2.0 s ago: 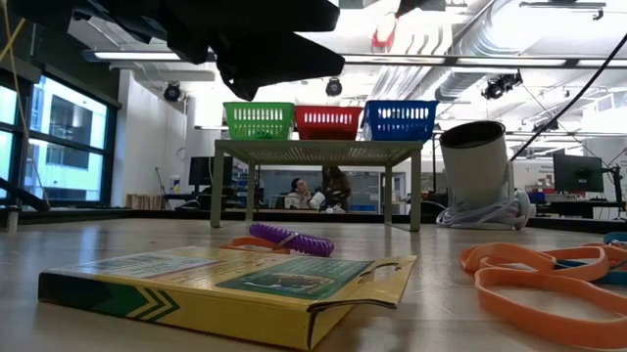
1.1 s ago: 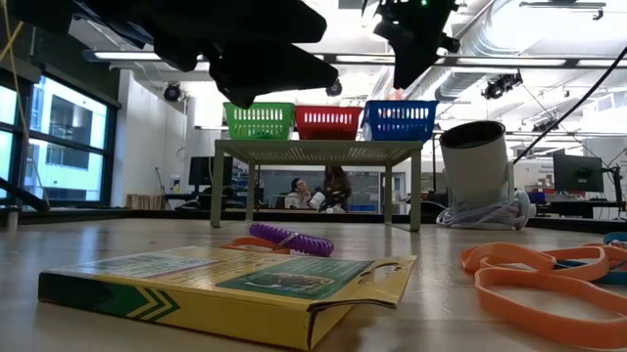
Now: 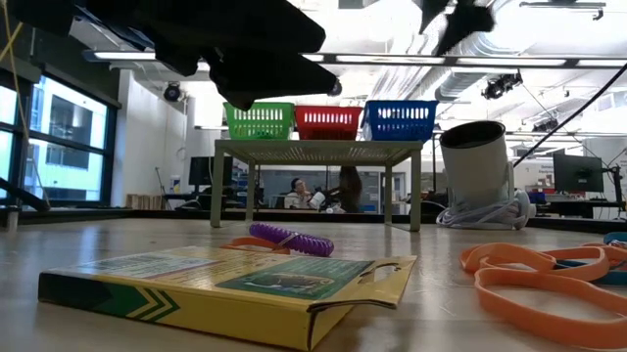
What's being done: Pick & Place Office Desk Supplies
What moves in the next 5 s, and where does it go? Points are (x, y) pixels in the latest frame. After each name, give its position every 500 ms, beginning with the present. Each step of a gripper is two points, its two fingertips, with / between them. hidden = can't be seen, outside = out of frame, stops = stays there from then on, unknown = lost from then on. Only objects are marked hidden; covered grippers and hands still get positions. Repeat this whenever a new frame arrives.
robot's left gripper: (336, 50)/(325, 1) (271, 77)/(246, 54) (229, 157)/(195, 143) (237, 151)/(207, 134) (230, 158)/(195, 149) (226, 162)/(190, 154) (225, 162)/(190, 154) (218, 168)/(181, 161) (226, 172)/(211, 162) (231, 209)/(243, 194) (245, 202)/(260, 186)
robot's right gripper: (418, 37)/(434, 57) (488, 20)/(500, 36) (482, 3)/(492, 19) (464, 57)/(479, 59) (460, 90)/(476, 88) stops

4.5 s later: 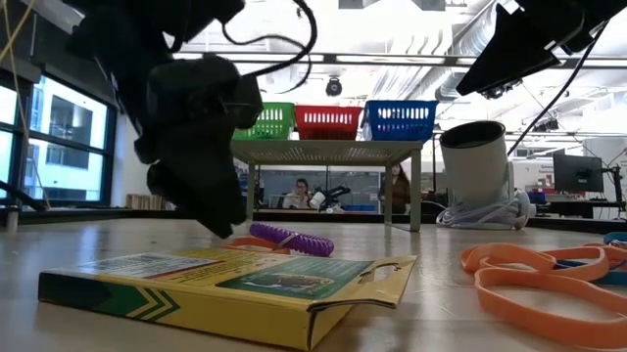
orange rubber band: (255, 245) (255, 246) (255, 246) (256, 246) (257, 247) (261, 240) (266, 220) (271, 200) (311, 159) (304, 131) (313, 110)
purple spiral coil band: (291, 240) (294, 241) (296, 242) (298, 242) (297, 242) (295, 241) (298, 236) (300, 232) (342, 223) (341, 246) (341, 246)
robot's left gripper: (231, 209)/(243, 194) (245, 202)/(260, 186) (256, 213)/(266, 204) (244, 225)/(250, 222) (236, 249)/(240, 253) (228, 257)/(228, 257) (235, 218)/(235, 218) (278, 170)/(278, 170) (315, 103)/(315, 103) (316, 90)/(316, 90) (321, 61)/(321, 61)
robot's right gripper: (458, 89)/(474, 87) (457, 90)/(473, 88) (456, 89)/(472, 87) (457, 90)/(472, 88) (457, 90)/(472, 88) (457, 90)/(472, 88) (457, 91)/(472, 88) (456, 90)/(471, 88) (454, 89)/(470, 87) (449, 85)/(464, 85) (431, 72)/(434, 77)

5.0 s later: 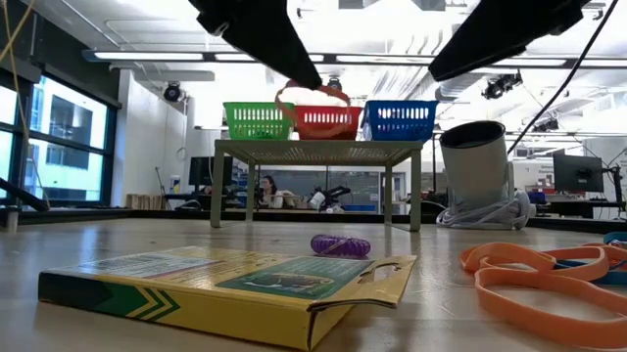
orange rubber band: (313, 110) (302, 81) (291, 52) (275, 51) (254, 90) (259, 109) (259, 111) hidden hidden hidden hidden
robot's left gripper: (321, 61)/(321, 61) (330, 35)/(330, 35) outside (274, 25)/(274, 25) (252, 66)/(252, 66) (258, 84)/(258, 84) (261, 85)/(262, 85) (257, 82)/(267, 86) (257, 66)/(265, 65) outside outside
robot's right gripper: (431, 72)/(434, 77) (407, 72)/(400, 74) (407, 72)/(400, 74) (407, 74)/(400, 78) (403, 91)/(393, 98) (404, 93)/(394, 100) (405, 93)/(394, 100) (405, 93)/(394, 100) (404, 95)/(394, 101) (408, 96)/(396, 105) (402, 92)/(392, 104)

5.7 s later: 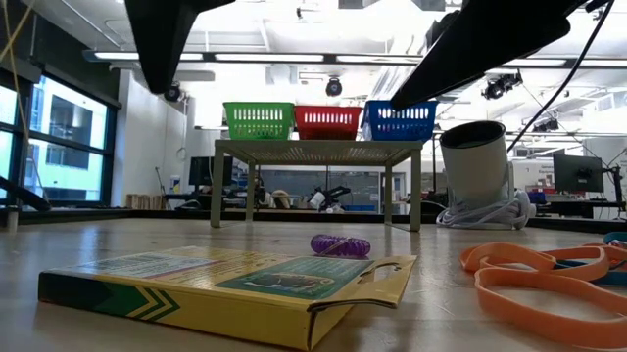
robot's left gripper: (163, 58)/outside (195, 68)/(72, 13) outside (193, 91)/outside (195, 40)/outside outside outside outside outside outside outside
robot's right gripper: (403, 97)/(393, 107) (442, 98)/(422, 119) (623, 9)/(526, 92) outside outside outside outside outside outside outside outside

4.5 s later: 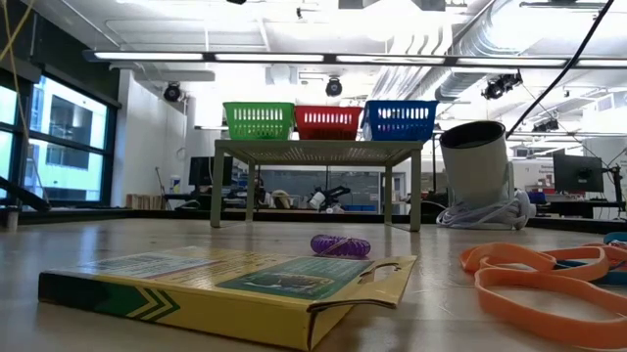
yellow Crayola crayon box: (229, 287) (229, 287) (229, 287) (229, 287) (229, 287) (229, 287) (229, 287) (229, 287) (257, 247) (287, 203) (315, 246)
robot's left gripper: outside outside outside outside outside outside (270, 59)/outside (220, 137)/(69, 95) (226, 196)/(61, 202) (238, 223)/(104, 247) (272, 225)/(212, 226)

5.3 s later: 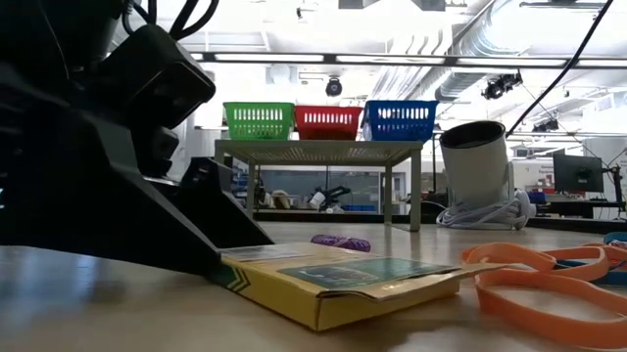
yellow Crayola crayon box: (335, 280) (362, 277) (384, 276) stops
orange rubber band: (560, 305) (569, 307) (576, 308) stops
robot's left gripper: (270, 225)/(214, 226) (262, 231)/(227, 229) (252, 231)/(249, 231) (249, 230)/(236, 228) (261, 230)/(197, 213) (271, 212)/(205, 189) (306, 101)/(238, 35) (321, 111)/(282, 59) (364, 69)/outside (370, 56)/outside (368, 44)/outside

